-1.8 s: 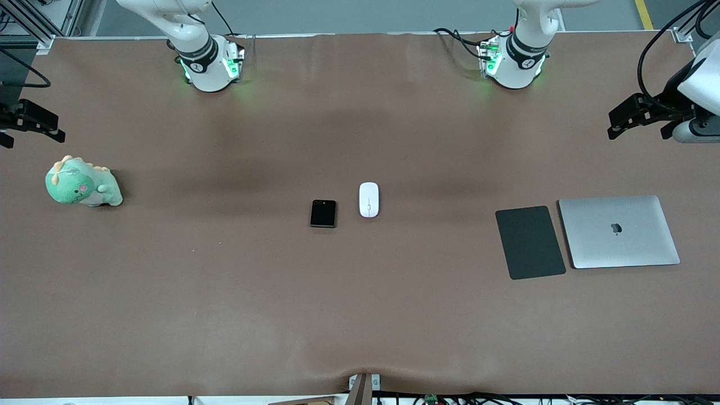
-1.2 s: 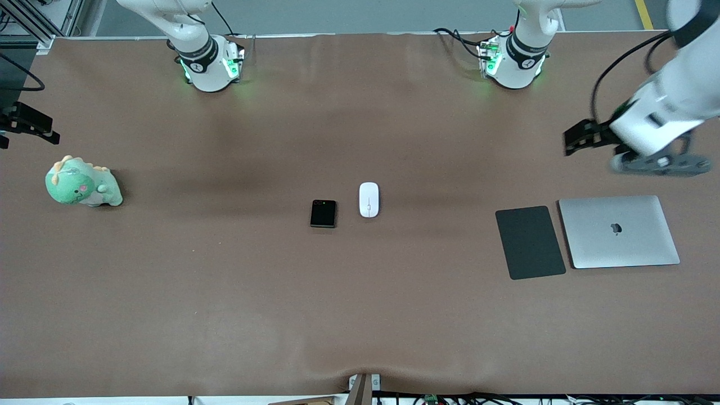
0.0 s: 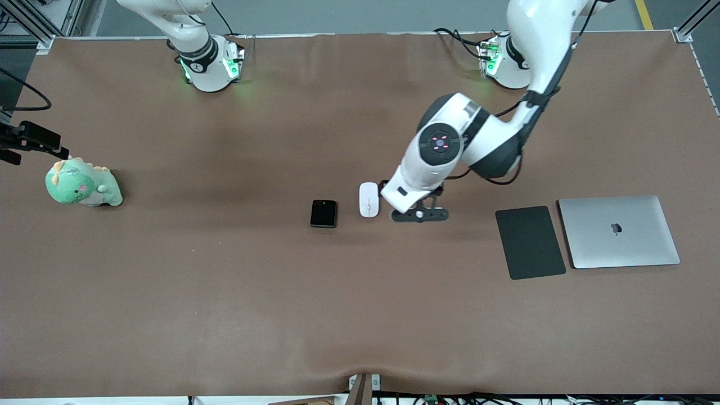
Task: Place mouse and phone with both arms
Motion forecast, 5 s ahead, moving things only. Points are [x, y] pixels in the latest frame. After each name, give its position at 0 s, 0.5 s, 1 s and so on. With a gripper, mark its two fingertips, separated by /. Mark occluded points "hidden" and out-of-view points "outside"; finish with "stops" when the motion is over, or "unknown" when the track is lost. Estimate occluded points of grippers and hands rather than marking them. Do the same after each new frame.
white computer mouse: [369, 199] hidden [369, 199] hidden hidden hidden hidden [536, 247] stops
robot's left gripper: [388, 196]/[421, 195] [361, 196]/[391, 196] [353, 196]/[380, 196] [359, 198]/[377, 198] [373, 208]/[392, 207] [442, 234]/[464, 232] [523, 252]/[545, 250] [532, 254]/[552, 252] [526, 249]/[546, 248] [524, 246]/[543, 245] [521, 246]/[546, 244]
robot's right gripper: [23, 161]/[67, 156] [23, 167]/[64, 163] [14, 177]/[56, 175] [36, 187]/[76, 181] [56, 194]/[93, 187] [101, 188]/[137, 185] [145, 191]/[179, 187] [194, 194]/[228, 190] [242, 201]/[277, 199] [281, 204]/[313, 204] [296, 209]/[327, 210]

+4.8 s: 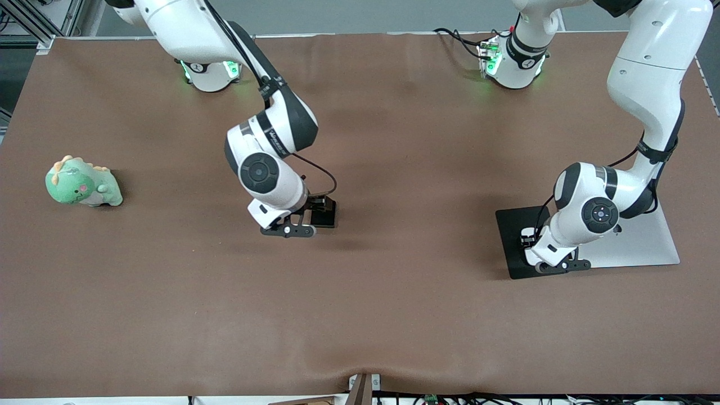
black folded phone: [324, 213] [324, 213] [324, 213] [324, 213] [324, 213] [323, 214] [320, 218] [289, 230] [246, 233] [206, 225] [173, 214]
robot's left gripper: [523, 246]/[543, 244] [526, 250]/[557, 248] [576, 245]/[616, 239] [616, 208]/[664, 203] [629, 173]/[680, 169] [623, 163]/[674, 160] [617, 155]/[668, 153] [616, 155]/[667, 153] [621, 157]/[673, 155] stops
robot's right gripper: [292, 206]/[324, 207] [303, 213]/[332, 215] [306, 212]/[335, 214] [307, 211]/[335, 214] [311, 210]/[338, 214] [314, 211]/[337, 214] [309, 212]/[333, 216] [274, 225]/[298, 233] [237, 229]/[261, 236] [191, 221]/[213, 223] [160, 212]/[182, 212]

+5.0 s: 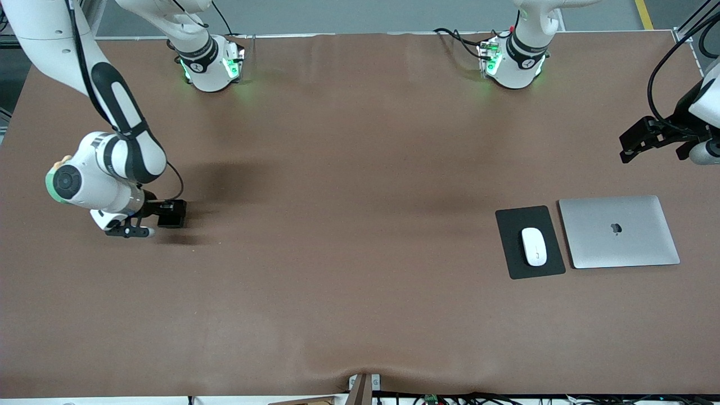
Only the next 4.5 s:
robot's left gripper: [625, 159]/[677, 156] [625, 158]/[676, 155] [622, 157]/[673, 155] [608, 148]/[655, 147] [608, 144]/[656, 143] [611, 136]/[659, 134] stops
robot's right gripper: [160, 212]/[182, 212] [159, 206]/[180, 206] [155, 206]/[181, 206] [132, 222]/[160, 222] [99, 242]/[131, 241] [51, 244]/[90, 241] [30, 204]/[73, 199] [7, 166]/[54, 162] [2, 148]/[50, 144] [11, 147]/[59, 143]

